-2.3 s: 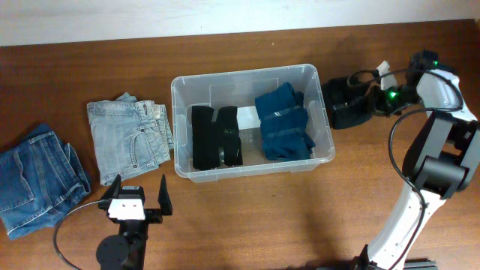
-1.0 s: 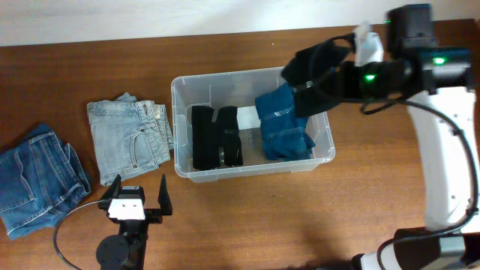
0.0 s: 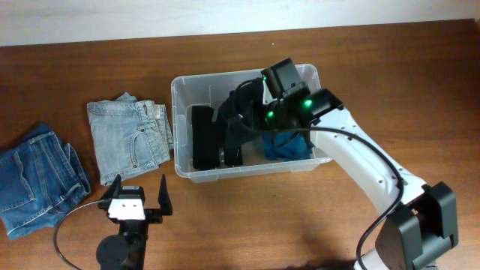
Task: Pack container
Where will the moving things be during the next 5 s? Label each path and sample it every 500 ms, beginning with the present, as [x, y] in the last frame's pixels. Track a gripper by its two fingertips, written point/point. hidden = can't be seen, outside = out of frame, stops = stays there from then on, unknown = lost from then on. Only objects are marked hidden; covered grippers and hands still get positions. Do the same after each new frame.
black rolled garment: [241, 118] [244, 126] [247, 135] [249, 137] stops
robot's right gripper: [252, 120]/[253, 120] [253, 131]/[256, 131] [246, 136]/[279, 128] [265, 124]/[266, 124] [251, 131]/[251, 131] [246, 143]/[247, 143] [246, 144]/[248, 144] [246, 121]/[249, 120] [254, 131]/[257, 130] [257, 125]/[260, 124] [343, 92]/[365, 93]

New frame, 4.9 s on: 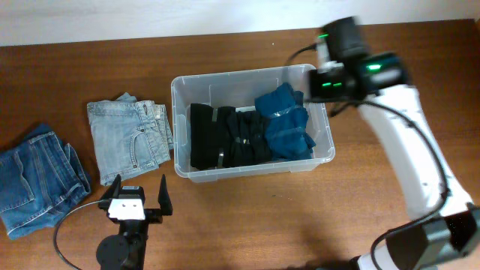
robot's left gripper: [120, 176]/[162, 176] [120, 176]/[162, 176] [119, 175]/[161, 175] [124, 174]/[165, 177] [111, 150]/[157, 154] [105, 106]/[150, 111] [65, 127]/[109, 117] [69, 131]/[107, 121] [82, 135]/[116, 126] [91, 140]/[124, 131] [95, 139]/[125, 130]
robot's right gripper: [316, 90]/[323, 90] [397, 99]/[439, 114] [408, 101]/[449, 118] stops

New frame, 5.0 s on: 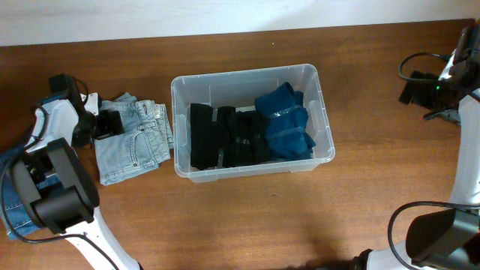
light blue folded jeans: [131, 139] [132, 137] [133, 137] [129, 136] [125, 136] [120, 112] [162, 79] [247, 65] [305, 83] [301, 97] [296, 104]
robot's left gripper: [95, 139]/[125, 130] [97, 137]/[127, 129] [115, 132]/[123, 129] [119, 136]/[126, 134] [108, 121]/[116, 117] [97, 97]/[104, 93] [128, 64]/[136, 60] [247, 47]/[256, 43] [286, 68]/[295, 63] [282, 82]/[290, 78] [274, 86]/[282, 82]

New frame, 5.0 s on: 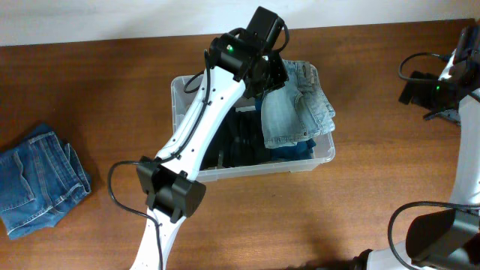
black rolled garment: [249, 139] [249, 139] [249, 139] [249, 139] [249, 139] [249, 139] [249, 139] [249, 139] [247, 139] [234, 139] [228, 140]
light blue folded jeans: [296, 104] [300, 101] [331, 81] [324, 89] [316, 97] [302, 107] [273, 116] [242, 123] [231, 129] [218, 130] [211, 130]
clear plastic bin: [252, 122] [252, 122] [252, 122] [252, 122] [252, 122] [252, 122] [252, 122] [252, 122] [249, 122] [235, 123] [228, 123]
robot's left gripper: [274, 86]/[282, 82] [277, 82]/[286, 78] [324, 60]/[331, 56] [318, 71]/[325, 67] [302, 83]/[309, 79] [281, 96]/[289, 93] [245, 100]/[253, 97] [222, 107]/[230, 105] [203, 118]/[212, 116] [192, 115]/[200, 115] [186, 114]/[195, 114]

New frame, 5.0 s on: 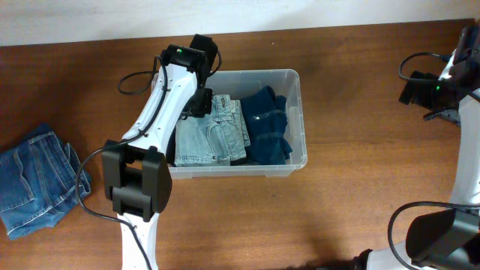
light blue folded jeans: [211, 130] [207, 128] [207, 128] [204, 128] stops
robot's left gripper: [185, 114]/[195, 115] [157, 112]/[186, 117] [195, 122]/[195, 122] [193, 153]/[193, 153] [184, 158]/[184, 158] [183, 128]/[183, 128] [183, 110]/[183, 110] [183, 121]/[185, 121] [130, 93]/[130, 93] [126, 117]/[126, 117] [141, 124]/[141, 124]

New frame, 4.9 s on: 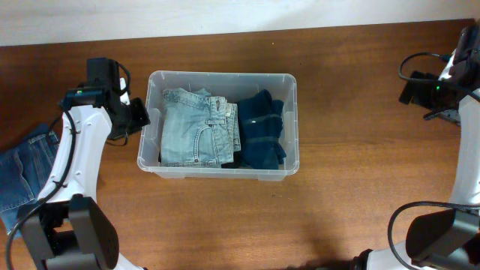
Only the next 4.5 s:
light blue folded jeans: [199, 128] [206, 128] [212, 129] stops
dark blue folded jeans: [39, 181] [39, 181] [39, 181] [39, 181] [39, 181] [39, 181] [39, 181] [39, 181] [58, 161] [76, 142]
clear plastic bin: [220, 125] [226, 125] [234, 124] stops
robot's left gripper: [139, 125]/[139, 125] [146, 124]/[146, 124] [160, 120]/[160, 120] [159, 117]/[159, 117] [98, 136]/[98, 136] [24, 179]/[24, 179] [16, 188]/[16, 188] [34, 193]/[34, 193] [53, 165]/[53, 165] [80, 146]/[80, 146]

